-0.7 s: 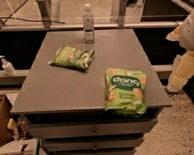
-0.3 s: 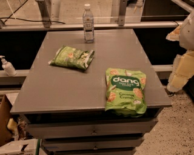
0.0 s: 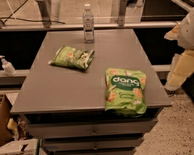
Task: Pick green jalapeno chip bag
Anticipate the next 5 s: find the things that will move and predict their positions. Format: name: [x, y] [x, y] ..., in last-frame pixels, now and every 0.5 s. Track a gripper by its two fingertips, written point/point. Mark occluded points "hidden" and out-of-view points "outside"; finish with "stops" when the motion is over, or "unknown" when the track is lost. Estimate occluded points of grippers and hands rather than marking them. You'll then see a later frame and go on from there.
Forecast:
robot gripper with yellow fingers: [168, 89]/[165, 37] [144, 80]/[142, 37] [130, 76]/[130, 38] [122, 74]/[122, 39] [114, 71]/[115, 40] [102, 69]/[104, 37] [91, 67]/[92, 35] [87, 70]/[89, 39] [82, 72]/[86, 43] [79, 72]/[82, 46] [76, 69]/[78, 52]

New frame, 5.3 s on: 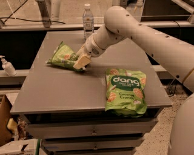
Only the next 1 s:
green jalapeno chip bag: [67, 59] [64, 56] [61, 52]
robot gripper with yellow fingers: [75, 67]/[76, 55] [75, 61]/[74, 56] [73, 54]/[73, 50]

